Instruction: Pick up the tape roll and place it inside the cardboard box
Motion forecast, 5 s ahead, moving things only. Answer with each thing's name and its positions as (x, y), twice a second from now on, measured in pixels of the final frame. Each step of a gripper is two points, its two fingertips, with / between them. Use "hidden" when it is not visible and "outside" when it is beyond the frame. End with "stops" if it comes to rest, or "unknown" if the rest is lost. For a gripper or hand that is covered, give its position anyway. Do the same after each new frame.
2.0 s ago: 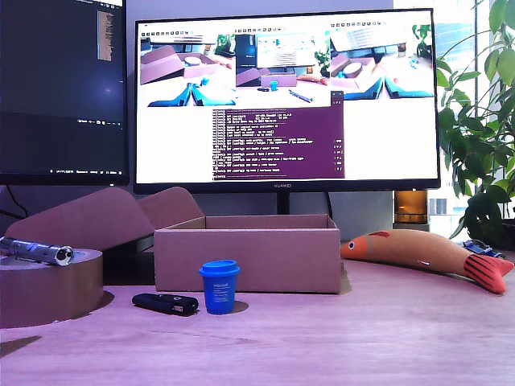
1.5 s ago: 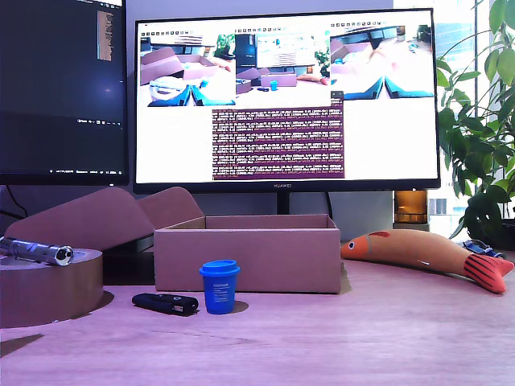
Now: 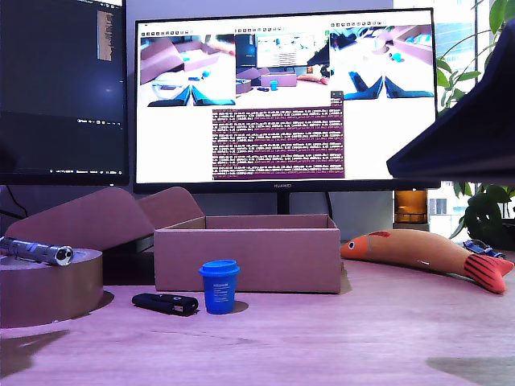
silver flashlight: (34, 251) (34, 251) (34, 251) (34, 251) (34, 251) (35, 250) (42, 237) (59, 188) (103, 189) (172, 269) (163, 326)
left gripper: outside outside (8, 201)/(28, 192) (2, 239)/(35, 219) (15, 257)/(52, 233) (27, 264)/(55, 244) (37, 252)/(51, 240) (61, 202)/(68, 193) (121, 196)/(118, 188) (193, 285)/(190, 273) (185, 339)/(184, 320)
right gripper: (390, 172)/(387, 163) (391, 183)/(389, 175) (391, 188)/(389, 180) (390, 187)/(388, 179) (387, 183)/(384, 175) (385, 179)/(382, 171) (385, 179)/(382, 170) (385, 179)/(382, 170) (386, 179)/(383, 170) stops

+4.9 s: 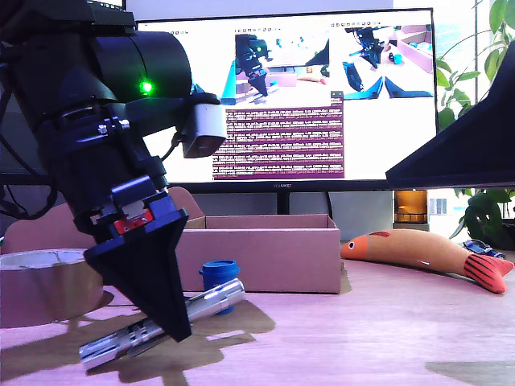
silver flashlight: (163, 324) (166, 335) (166, 344) stops
brown tape roll: (43, 287) (43, 287) (43, 287) (43, 287) (43, 287) (43, 287) (38, 288) (28, 289) (18, 290) (36, 225) (127, 123)
left gripper: (184, 340)/(182, 323) (190, 333)/(192, 309) (186, 220)/(188, 211) (92, 85)/(93, 80) (23, 148)/(23, 141) (0, 217)/(0, 199) (0, 247)/(2, 225) (1, 270)/(5, 250) (2, 293)/(8, 276) (27, 237)/(32, 224) (143, 125)/(142, 116)
right gripper: (389, 181)/(385, 173) (389, 181)/(385, 173) (389, 182)/(386, 174) (387, 177)/(384, 168) (389, 183)/(387, 175) (392, 189)/(389, 181) (394, 191)/(390, 183) (394, 191)/(390, 183) (394, 191)/(390, 183) (395, 178)/(393, 171) (415, 141)/(412, 134)

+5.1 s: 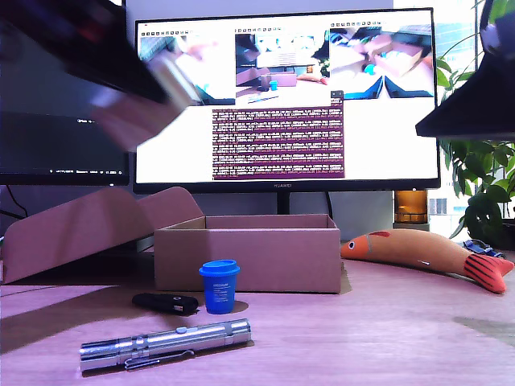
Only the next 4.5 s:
brown tape roll: (145, 102) (213, 129) (250, 158) (259, 221) (262, 228) hidden hidden hidden hidden hidden
left gripper: (166, 103)/(163, 95) (233, 129)/(231, 122) (269, 152)/(267, 146) (279, 219)/(279, 212) (279, 223)/(282, 217) (273, 212)/(285, 208) (263, 171)/(270, 168) (253, 130)/(255, 127) (125, 131)/(127, 127) outside
right gripper: (418, 133)/(416, 126) (426, 136)/(424, 129) (439, 142)/(437, 134) (439, 142)/(437, 134) (439, 142)/(437, 134) (439, 142)/(437, 134) outside outside outside outside

